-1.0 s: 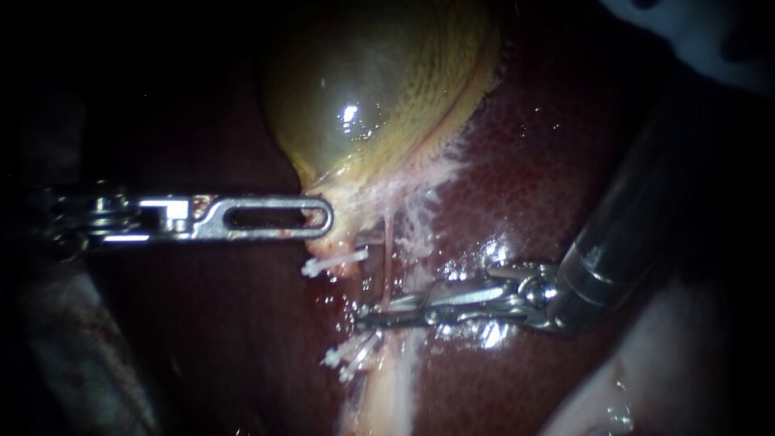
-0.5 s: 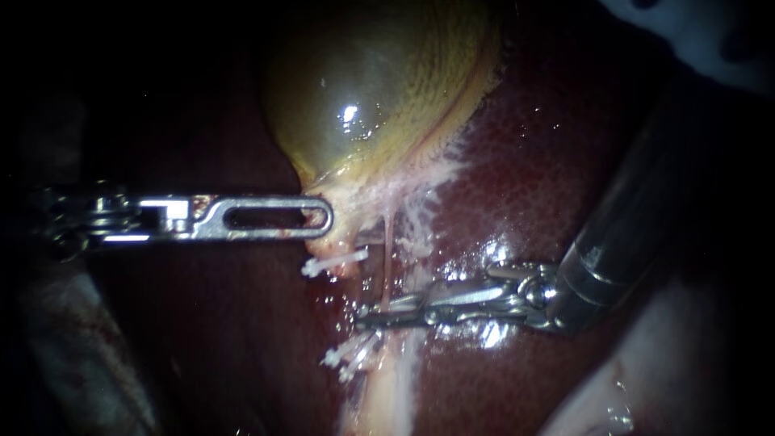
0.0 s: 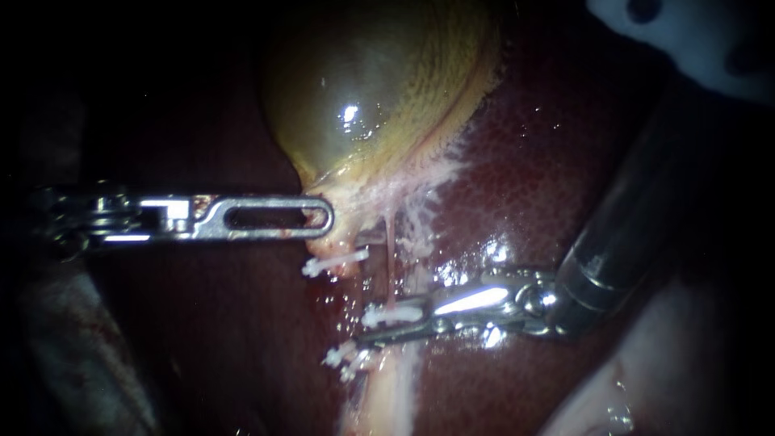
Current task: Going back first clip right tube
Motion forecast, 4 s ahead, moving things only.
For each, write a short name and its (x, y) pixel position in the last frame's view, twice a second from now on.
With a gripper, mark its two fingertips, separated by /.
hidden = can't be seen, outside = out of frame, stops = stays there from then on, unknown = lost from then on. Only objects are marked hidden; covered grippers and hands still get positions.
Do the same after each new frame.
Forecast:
white surgical clip: (334, 262) (334, 262) (334, 262) (334, 262) (334, 262) (347, 262) (360, 263) (369, 264) (375, 265)
yellow-green gallbladder: (373, 97) (373, 97) (373, 97) (373, 97) (373, 97) (378, 95) (383, 94) stops
left gripper: (334, 214)/(331, 219) (334, 214)/(331, 219) (334, 214)/(331, 219) (334, 214)/(331, 219) (335, 214)/(331, 219) (346, 215)/(343, 220) (358, 216)/(354, 221) (366, 216)/(361, 221) (372, 217)/(367, 222)
right gripper: (369, 304)/(357, 343) (383, 287)/(371, 329) (398, 270)/(385, 316) (412, 253)/(398, 303) (432, 238)/(421, 292) (442, 231)/(431, 288) (448, 233)/(436, 293) (455, 237)/(444, 298) (461, 240)/(451, 303)

